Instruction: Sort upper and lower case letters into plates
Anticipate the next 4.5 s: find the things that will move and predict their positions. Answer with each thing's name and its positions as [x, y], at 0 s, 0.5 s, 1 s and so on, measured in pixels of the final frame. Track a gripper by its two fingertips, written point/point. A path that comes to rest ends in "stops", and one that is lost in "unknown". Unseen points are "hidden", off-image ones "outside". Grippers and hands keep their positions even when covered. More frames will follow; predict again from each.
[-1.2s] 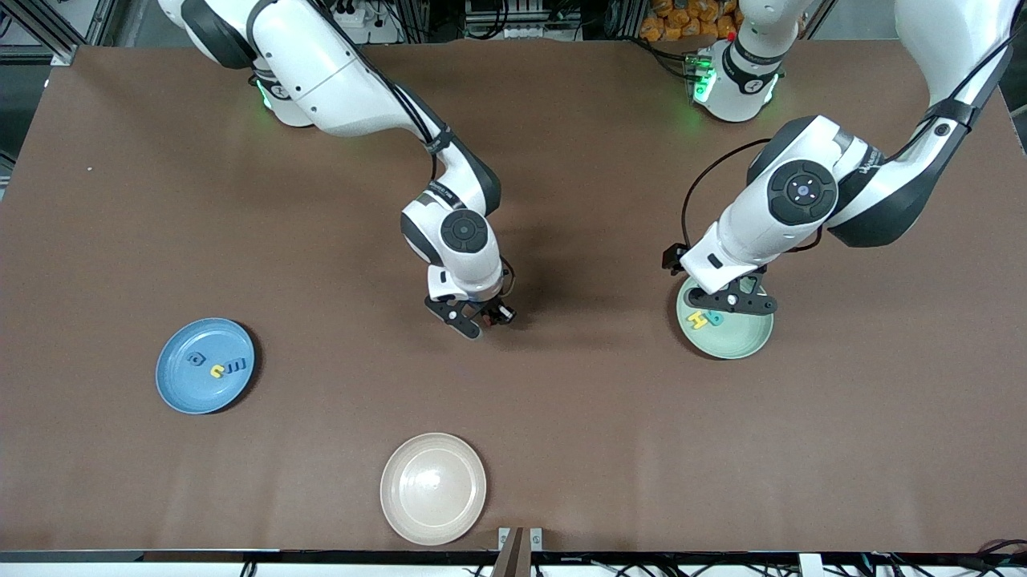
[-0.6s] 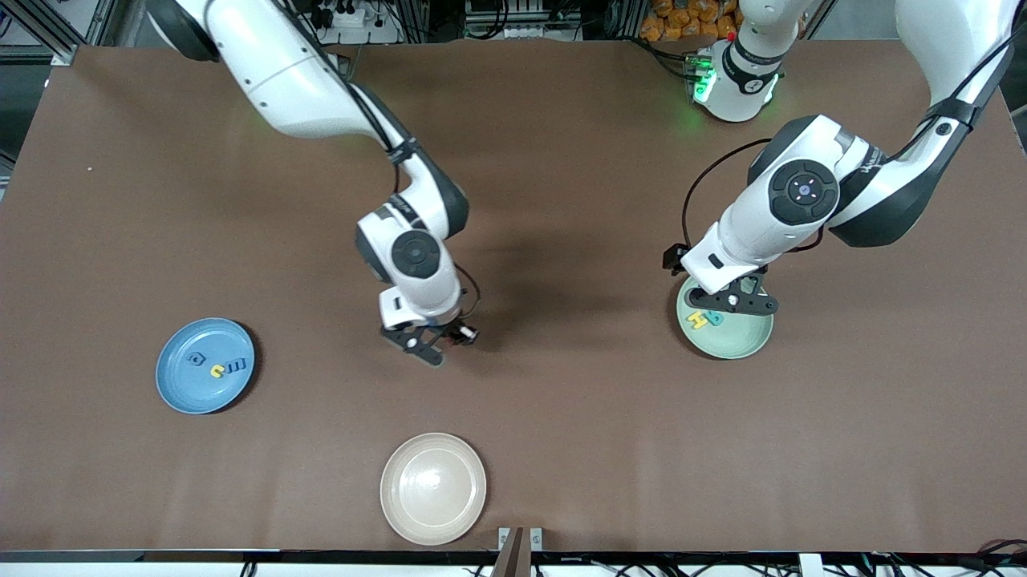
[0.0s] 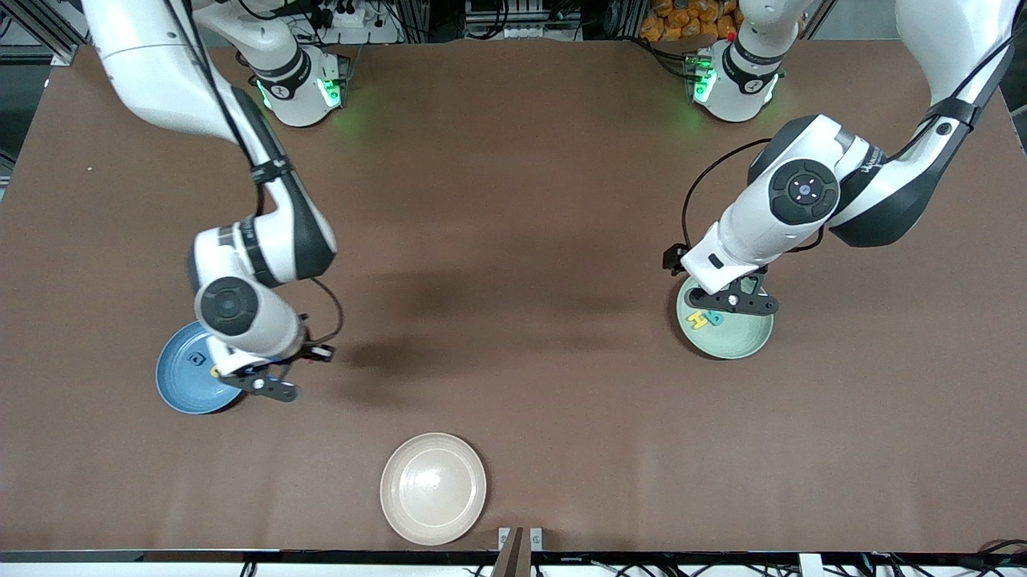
robot's left gripper: [675, 272]/[725, 277] [675, 272]/[725, 277] [674, 272]/[725, 277] [677, 273]/[728, 278] [760, 290]/[820, 296] [812, 287]/[876, 292] [845, 277]/[910, 281] [842, 253]/[914, 256] [839, 216]/[909, 219] [832, 213]/[899, 219]
robot's right gripper: [303, 351]/[316, 355] [213, 351]/[227, 354] [172, 350]/[211, 354] [177, 325]/[228, 326] [151, 278]/[211, 274] [69, 246]/[137, 241] [46, 232]/[115, 227] stops

